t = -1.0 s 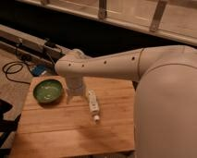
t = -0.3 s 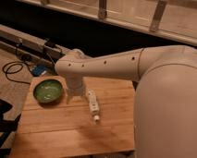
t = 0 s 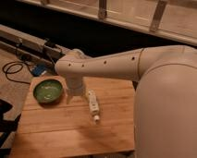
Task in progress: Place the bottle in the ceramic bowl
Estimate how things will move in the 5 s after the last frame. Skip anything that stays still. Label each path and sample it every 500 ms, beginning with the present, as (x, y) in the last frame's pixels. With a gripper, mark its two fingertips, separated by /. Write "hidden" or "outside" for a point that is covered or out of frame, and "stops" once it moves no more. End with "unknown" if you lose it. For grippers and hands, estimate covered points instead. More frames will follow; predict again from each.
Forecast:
robot's right gripper: (70, 104)/(89, 102) (70, 104)/(89, 102) (70, 104)/(89, 102) (70, 98)/(89, 95) (75, 94)/(92, 91) (77, 93)/(94, 91) (80, 95)/(96, 92) (83, 98)/(99, 96) (84, 102)/(99, 100) (86, 106)/(101, 104) (91, 105)/(98, 105)

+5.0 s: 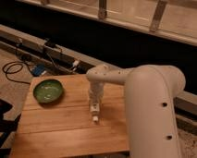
white plastic bottle: (95, 105) (93, 101) (86, 88) (73, 79) (65, 77) (60, 78) (53, 79) (47, 78) (46, 78) (47, 78) (47, 87)
robot's right gripper: (91, 105)/(98, 105) (93, 102)/(94, 102) (86, 88)/(87, 88) (73, 80)/(74, 80) (63, 79)/(64, 78) (63, 79)/(64, 78) (52, 81)/(53, 80) (46, 80)/(47, 79) (43, 85)/(51, 75) (40, 87)/(53, 72) (41, 87)/(53, 72)

